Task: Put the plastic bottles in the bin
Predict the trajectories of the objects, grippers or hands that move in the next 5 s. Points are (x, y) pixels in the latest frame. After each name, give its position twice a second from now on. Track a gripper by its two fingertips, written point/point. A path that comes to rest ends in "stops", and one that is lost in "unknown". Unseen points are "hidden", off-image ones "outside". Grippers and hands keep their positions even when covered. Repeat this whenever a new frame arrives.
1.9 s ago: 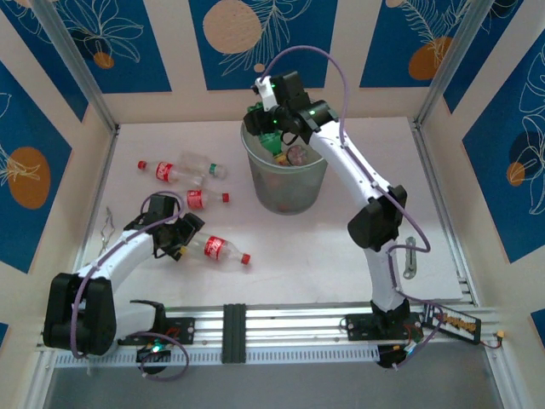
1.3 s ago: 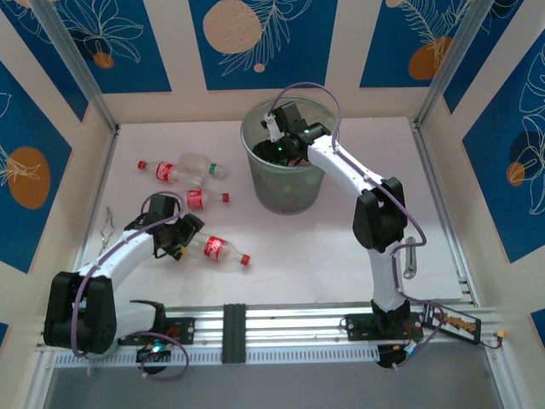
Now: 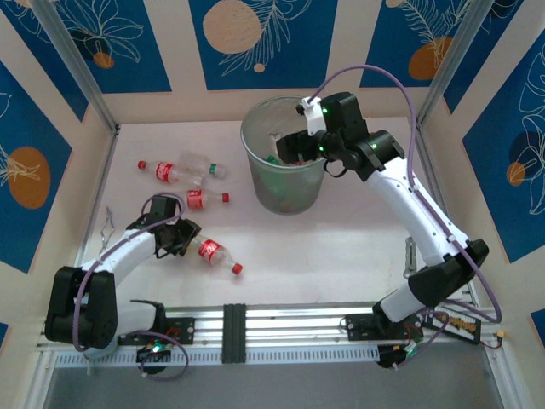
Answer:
green plastic bottle: (275, 178) (275, 178) (275, 178) (275, 178) (274, 179) (272, 180) (267, 187) (267, 187) (267, 187) (266, 192) (267, 193)
clear bottle with red label: (205, 248) (199, 216) (186, 142) (224, 106) (254, 114) (274, 143) (278, 158) (284, 165) (287, 170) (287, 174) (289, 175)
translucent green bin: (289, 155) (289, 155) (289, 155) (289, 155) (287, 155) (285, 156) (278, 161) stops
robot's left gripper: (186, 244)/(193, 233) (179, 210)/(185, 200) (161, 135)/(166, 125) (206, 90)/(214, 83) (244, 89)/(253, 85) (267, 123)/(276, 122) (273, 139)/(282, 139) (271, 144)/(291, 144) (263, 125)/(284, 125) (177, 130)/(196, 120) (149, 204)/(163, 185)
robot's right gripper: (285, 139)/(313, 132) (323, 141)/(349, 143) (344, 135)/(357, 141) (337, 136)/(344, 140) (335, 136)/(341, 139) (334, 134)/(339, 137) (326, 131)/(332, 134) (326, 133)/(331, 135) (325, 133)/(330, 135) (322, 132)/(326, 134) (326, 136)/(330, 138)

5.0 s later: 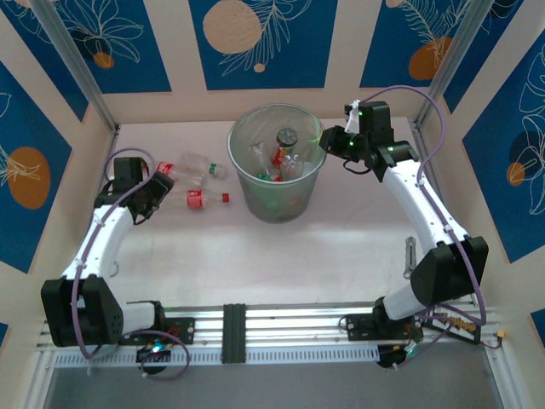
green plastic bottle: (267, 193) (267, 193) (267, 193) (267, 194) (266, 195) (265, 197) (263, 198) (261, 200) (260, 202) stops
clear bottle with red label: (189, 199) (189, 199) (189, 199) (179, 188) (166, 174) (152, 160) (190, 141) (228, 121) (241, 128) (247, 142) (253, 155)
translucent green bin: (277, 163) (277, 163) (278, 164) (276, 165) (275, 166) (273, 168) (271, 169) (269, 170) stops
robot's left gripper: (149, 204)/(163, 185) (157, 210)/(162, 189) (162, 211)/(164, 192) (164, 208)/(165, 194) (155, 199)/(157, 185) (120, 158)/(121, 144) (139, 72)/(145, 62) (220, 81)/(232, 79) (234, 112)/(245, 111) (236, 113)/(247, 110) (241, 132)/(252, 130)
robot's right gripper: (326, 136)/(330, 138) (327, 138)/(332, 140) (327, 138)/(332, 140) (327, 138)/(332, 140) (327, 139)/(332, 141) (323, 141)/(328, 143) (319, 140)/(324, 142) (317, 140)/(321, 142) (317, 140)/(321, 142) (317, 140)/(321, 142) (312, 141)/(317, 142)

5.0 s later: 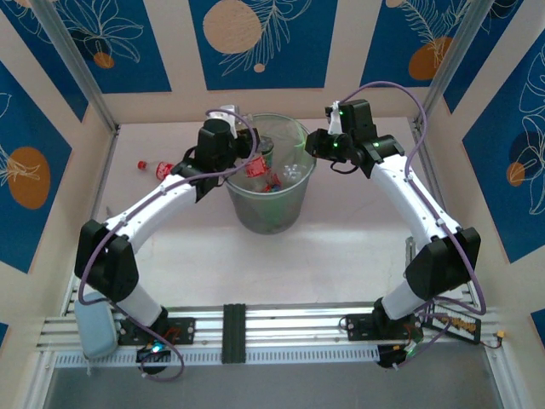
clear bottle with red label: (253, 155) (256, 164) (258, 171) (259, 172) (261, 171) (261, 171) (258, 172) (254, 174) stops
robot's left gripper: (241, 132)/(252, 131) (240, 142)/(260, 141) (243, 117)/(256, 116) (260, 128)/(268, 128) (267, 128)/(280, 129) (219, 109)/(242, 106) (140, 164)/(157, 143) (146, 180)/(158, 157) (152, 182)/(161, 160) (152, 181)/(160, 162) (153, 181)/(158, 166)

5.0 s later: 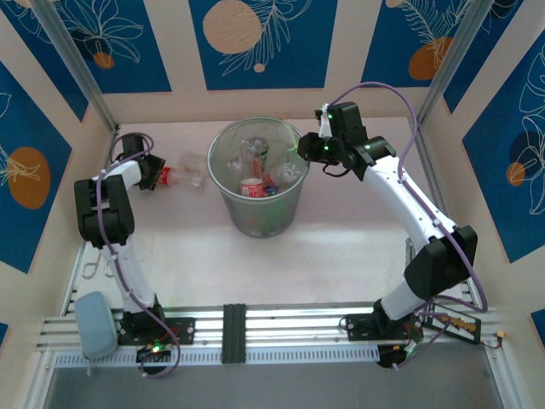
clear bottle with red label: (252, 175) (252, 175) (252, 176) (250, 177) (249, 179) (249, 180) (246, 184) stops
clear bottle with red label: (170, 176) (164, 157) (141, 110) (207, 117) (259, 127) (255, 151) (255, 161) (257, 164) (258, 167) (259, 170) (263, 169)
robot's left gripper: (153, 181)/(158, 166) (140, 158)/(146, 143) (112, 101)/(120, 85) (189, 65)/(203, 60) (251, 97)/(268, 103) (252, 122)/(269, 129) (254, 137)/(270, 143) (254, 139)/(276, 148) (257, 130)/(270, 134) (262, 143)/(271, 145) (216, 110)/(243, 111)

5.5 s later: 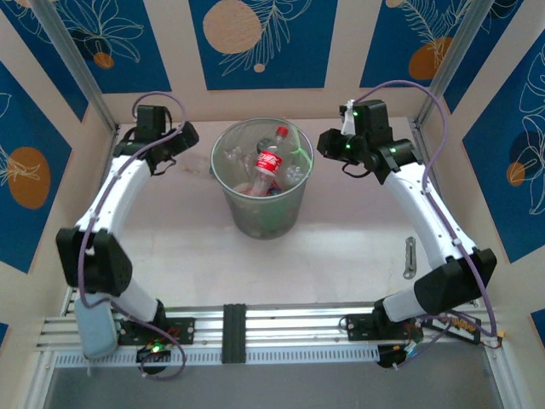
clear bottle with green neck band: (201, 167) (200, 167) (199, 168) (195, 165) (180, 157) (159, 121) (199, 99) (237, 118) (251, 148) (252, 157) (252, 163)
robot's left gripper: (158, 151)/(185, 134) (179, 167)/(196, 145) (187, 177)/(200, 157) (188, 172)/(196, 159) (171, 162)/(179, 150) (143, 126)/(154, 114) (178, 81)/(194, 79) (236, 116)/(250, 119) (244, 142)/(258, 145) (247, 152)/(261, 155) (246, 150)/(266, 154)
robot's right gripper: (325, 139)/(330, 141) (330, 148)/(335, 149) (332, 151)/(343, 155) (331, 153)/(344, 158) (317, 153)/(330, 157) (309, 156)/(319, 160) stops

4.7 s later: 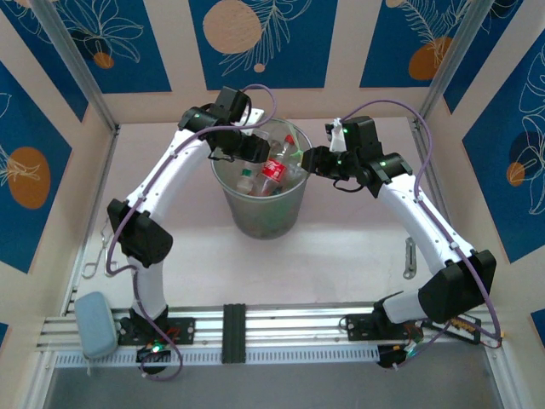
robot's left gripper: (248, 153)/(262, 156) (246, 150)/(269, 155) (241, 137)/(270, 143) (230, 130)/(261, 137) (167, 151)/(202, 153) (138, 203)/(171, 198) (145, 203)/(176, 199) (150, 193)/(180, 190) (152, 193)/(183, 190) stops
robot's right gripper: (307, 157)/(316, 160) (307, 157)/(317, 160) (306, 156)/(318, 160) (308, 143)/(325, 148) (341, 148)/(370, 157) (357, 184)/(388, 190) (359, 186)/(389, 191) (356, 185)/(385, 189) stops

